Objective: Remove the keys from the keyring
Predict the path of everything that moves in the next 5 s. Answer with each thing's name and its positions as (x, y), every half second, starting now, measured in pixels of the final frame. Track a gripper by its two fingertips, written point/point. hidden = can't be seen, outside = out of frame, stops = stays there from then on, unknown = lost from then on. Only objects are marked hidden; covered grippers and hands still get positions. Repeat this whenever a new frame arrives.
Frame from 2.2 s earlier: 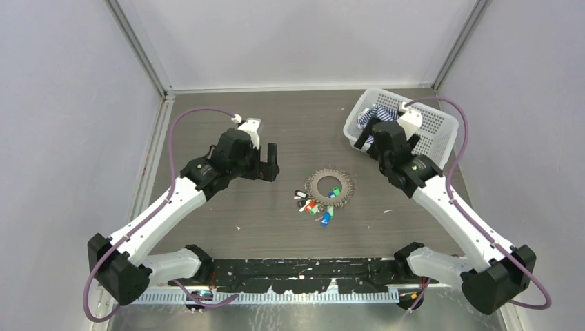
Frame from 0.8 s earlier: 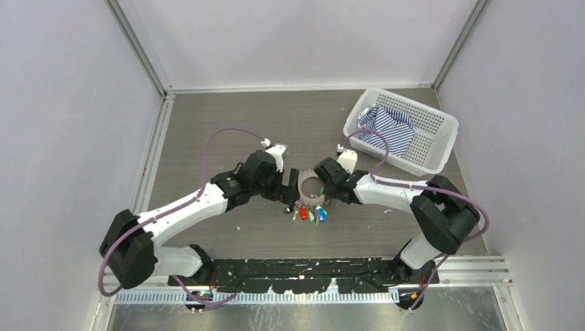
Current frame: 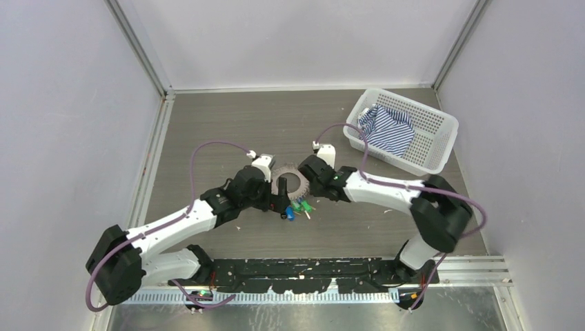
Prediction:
key with green tag: (307, 209) (300, 201) (296, 202) (297, 201) (298, 202) (300, 206) (300, 208) (293, 206) (303, 212) (305, 214) (305, 217)
robot's left gripper: (266, 196)/(289, 202) (264, 191)/(288, 194) (258, 184)/(280, 184) (260, 183)/(282, 182) (261, 181)/(283, 181) (263, 182)/(284, 181) (271, 191)/(286, 190) (274, 201)/(285, 200) (273, 204)/(282, 202) (277, 199)/(285, 198) (280, 198)/(289, 197)
robot's right gripper: (316, 188)/(317, 188) (306, 189)/(315, 189) (297, 194)/(303, 193) (300, 192)/(306, 191) (302, 194)/(307, 193) (302, 190)/(302, 190) (303, 196)/(303, 196) (296, 194)/(296, 194) (310, 208)/(312, 207) (311, 203)/(327, 202) (301, 210)/(321, 208)

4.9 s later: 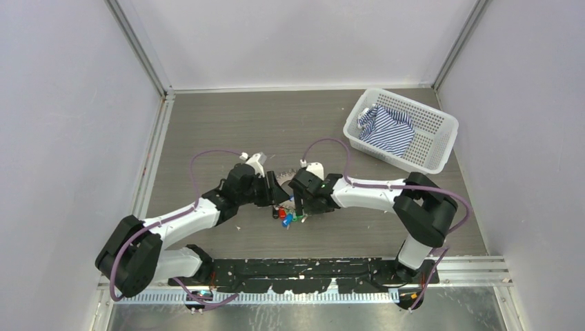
robot's left gripper: (280, 198)/(289, 197) (282, 199)/(291, 198) (295, 203)/(302, 203) (299, 212)/(302, 212) (291, 212)/(294, 211) (285, 212)/(287, 211) (283, 210)/(285, 210) (282, 210)/(286, 210) (283, 210)/(286, 210) (291, 209)/(294, 208) (296, 208)/(298, 207)
robot's right gripper: (302, 211)/(322, 209) (315, 214)/(328, 212) (318, 207)/(334, 205) (308, 213)/(325, 211) (315, 212)/(321, 211) (311, 210)/(318, 207) (308, 208)/(313, 206) (306, 206)/(310, 204) (306, 205)/(306, 205) stops

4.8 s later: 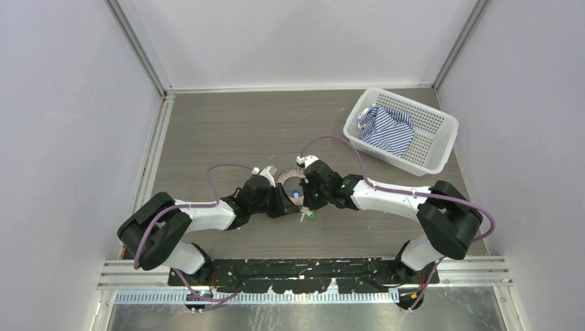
robot's left gripper: (295, 209)/(298, 208) (297, 206)/(300, 204) (298, 203)/(301, 201) (300, 206)/(301, 206) (296, 208)/(297, 208) (300, 195)/(302, 195) (307, 202)/(309, 203) (305, 208)/(305, 208) (301, 212)/(301, 212) (301, 212)/(301, 212) (299, 205)/(301, 205)
robot's right gripper: (305, 204)/(306, 204) (306, 210)/(306, 210) (308, 213)/(308, 213) (310, 210)/(310, 210) (310, 211)/(310, 211) (313, 210)/(313, 210) (313, 203)/(313, 203) (314, 205)/(315, 205) (315, 208)/(322, 207) (312, 216)/(314, 215) (308, 217)/(308, 216)

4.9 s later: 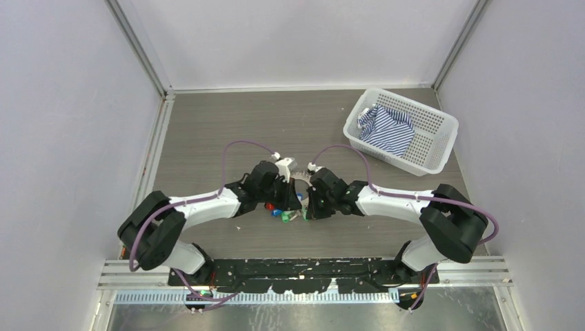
robot's left gripper: (300, 206)/(301, 206) (285, 215)/(289, 216) (284, 218)/(293, 222) (289, 215)/(298, 222) (307, 203)/(317, 212) (300, 208)/(309, 213) (298, 210)/(306, 215) (299, 211)/(308, 216) (305, 213)/(305, 213) (302, 219)/(302, 219) (304, 220)/(305, 220)
robot's right gripper: (308, 217)/(309, 217) (300, 210)/(300, 210) (301, 212)/(301, 212) (303, 207)/(309, 209) (331, 193)/(339, 197) (340, 195)/(349, 199) (340, 195)/(349, 199) (341, 196)/(350, 199) (336, 196)/(345, 199) (313, 206)/(323, 207) (304, 213)/(315, 214)

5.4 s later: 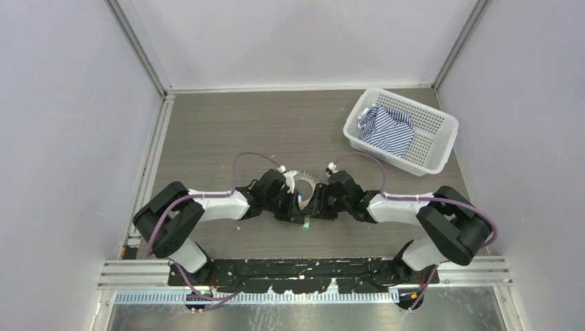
key with green tag: (306, 224) (307, 223) (307, 223) (307, 222) (307, 222) (307, 222) (302, 220) (300, 218) (301, 218) (300, 216) (299, 213)
robot's left gripper: (303, 221)/(303, 221) (301, 218)/(301, 218) (303, 212)/(304, 212) (304, 214)/(304, 214) (291, 211)/(294, 210) (287, 217)/(290, 216) (287, 218)/(291, 218) (284, 218)/(293, 217) (289, 213)/(297, 213) (295, 214)/(301, 214) (299, 212)/(304, 212)
robot's right gripper: (303, 213)/(311, 215) (303, 214)/(309, 216) (307, 211)/(311, 213) (305, 209)/(311, 213) (305, 211)/(310, 214) (306, 214)/(310, 216) (305, 212)/(308, 212) (305, 209)/(305, 209) (303, 209)/(304, 209) stops

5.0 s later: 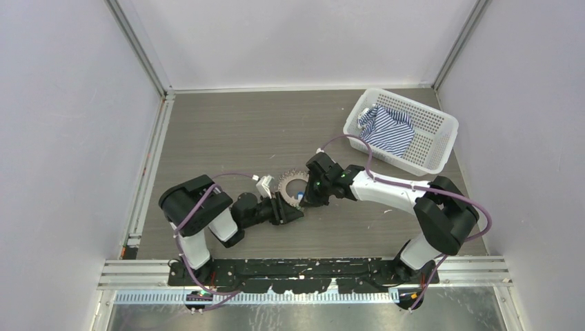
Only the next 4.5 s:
metal disc keyring with tagged keys: (295, 192) (295, 192) (295, 191) (295, 190) (295, 191) (295, 195) (296, 198) (296, 201) stops
key with green tag: (299, 213) (302, 214) (305, 212) (305, 210) (305, 211) (305, 220) (301, 227) (297, 234) stops
robot's left gripper: (299, 212)/(304, 212) (300, 209)/(304, 209) (304, 208)/(307, 208) (303, 206)/(306, 207) (304, 206)/(305, 206) (306, 218)/(306, 218) (299, 222)/(299, 222) (296, 235)/(297, 235) stops
robot's right gripper: (302, 204)/(302, 205) (301, 204)/(301, 204) (301, 204)/(301, 204) (300, 203)/(301, 203) (300, 202)/(300, 202) (304, 210)/(304, 210) (302, 211)/(303, 211) (304, 212)/(309, 213) (303, 214)/(314, 217) (304, 215)/(316, 218)

